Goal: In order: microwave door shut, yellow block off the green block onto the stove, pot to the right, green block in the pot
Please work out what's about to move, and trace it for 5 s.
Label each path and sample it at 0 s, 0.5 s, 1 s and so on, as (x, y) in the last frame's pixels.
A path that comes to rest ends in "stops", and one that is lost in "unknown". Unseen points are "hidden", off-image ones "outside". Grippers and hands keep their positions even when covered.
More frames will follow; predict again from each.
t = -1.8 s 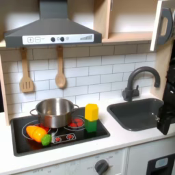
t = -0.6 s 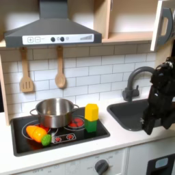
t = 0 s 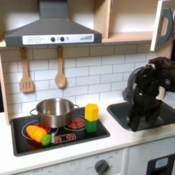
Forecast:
gripper: (142, 125) (127, 117) (117, 110) (110, 100) (104, 94) (97, 87) (93, 83) (88, 80) (86, 75) (82, 67) (76, 64)

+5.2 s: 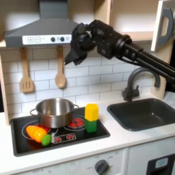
gripper: (74, 62) (73, 58) (73, 52) (67, 50) (65, 47) (64, 46) (62, 47) (62, 46) (63, 45) (62, 44) (63, 47)

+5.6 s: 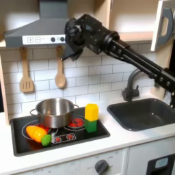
gripper: (71, 57) (79, 68) (90, 81) (99, 89) (108, 94) (120, 99) (134, 104) (141, 104) (149, 102) (150, 103) (153, 106)

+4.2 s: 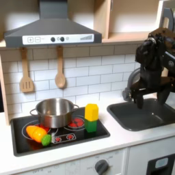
gripper: (150, 102) (151, 104) (154, 107) (158, 109) (163, 109) (159, 109) (162, 106) (162, 104) (158, 102) (156, 100) (151, 98)

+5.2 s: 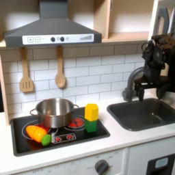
white microwave door with gray handle: (162, 23) (157, 22) (152, 21) (148, 20) (145, 19) (142, 19) stops
gripper: (149, 96) (144, 93) (130, 83) (122, 80) (116, 79) (112, 77) (111, 76) (112, 76) (120, 78) (125, 85) (128, 94)

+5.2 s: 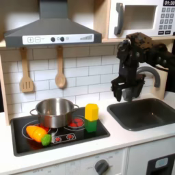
yellow block: (92, 112) (92, 112) (92, 112) (92, 112) (92, 112) (92, 112) (92, 112) (91, 112) (90, 112) (84, 116) (72, 127)
gripper: (126, 96) (127, 102) (127, 107) (124, 109) (120, 107) (115, 106) (113, 107) (107, 107) (105, 108) (102, 107) (97, 106)

